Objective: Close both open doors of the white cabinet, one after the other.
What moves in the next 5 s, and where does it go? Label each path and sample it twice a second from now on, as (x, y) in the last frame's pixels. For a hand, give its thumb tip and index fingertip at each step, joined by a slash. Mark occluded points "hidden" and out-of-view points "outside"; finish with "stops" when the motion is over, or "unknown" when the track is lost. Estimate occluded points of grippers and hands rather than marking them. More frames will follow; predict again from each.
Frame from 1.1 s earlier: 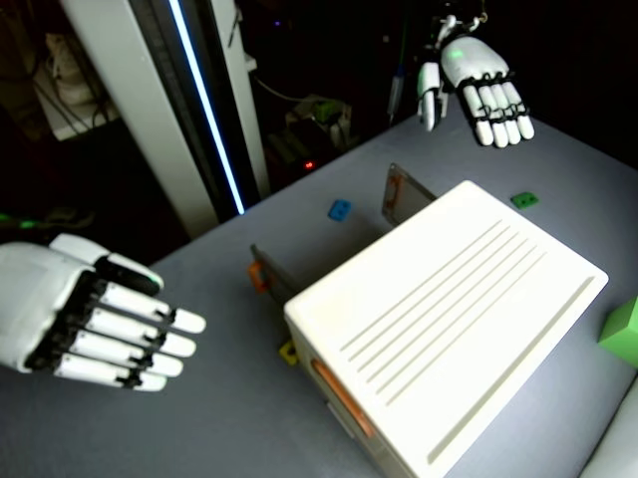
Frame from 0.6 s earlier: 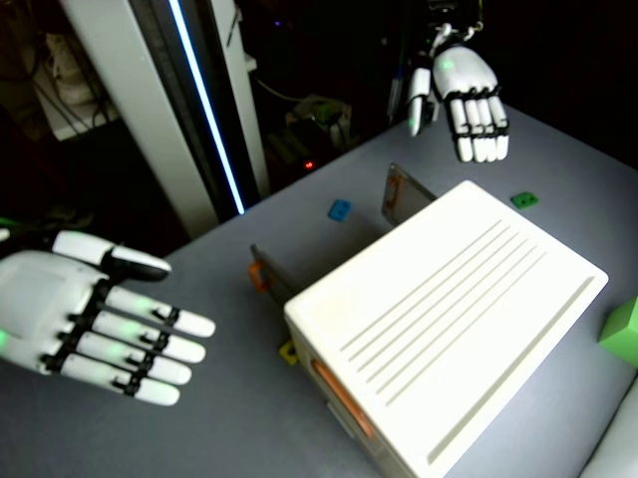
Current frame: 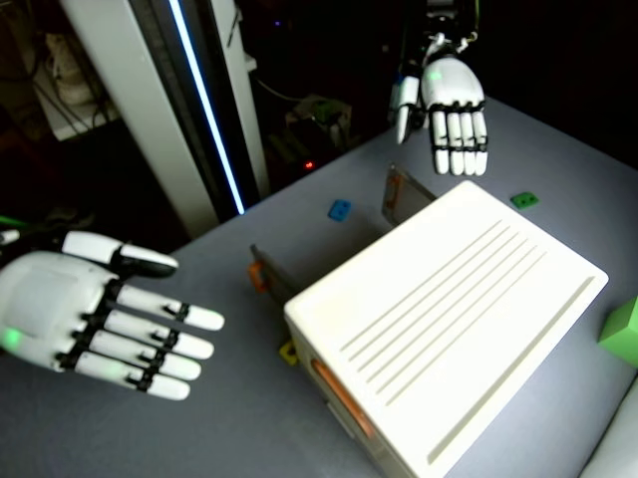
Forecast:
translucent cabinet door with orange handle: (411, 204) (410, 205) (405, 215) (401, 225) (397, 235) hidden hidden hidden hidden hidden hidden
translucent cabinet door with orange handle: (277, 286) (277, 286) (277, 286) (277, 286) (277, 286) (277, 286) (280, 284) (288, 280) (294, 277) hidden hidden
left robot hand: (177, 266)/(222, 323) (177, 267)/(222, 324) (178, 267)/(223, 324) (178, 268)/(224, 324) (178, 268)/(224, 324) (183, 257)/(231, 313) (193, 247)/(245, 299) (211, 238)/(268, 279) (229, 230)/(291, 261) (249, 223)/(312, 249) (268, 216)/(333, 237)
right robot hand: (400, 142)/(443, 172) (384, 150)/(419, 183) (376, 157)/(406, 192) (367, 164)/(394, 200) (359, 170)/(382, 209) (356, 165)/(378, 203) (364, 156)/(391, 192) (388, 144)/(428, 174) (407, 134)/(458, 159) (406, 133)/(461, 157) (405, 132)/(464, 154)

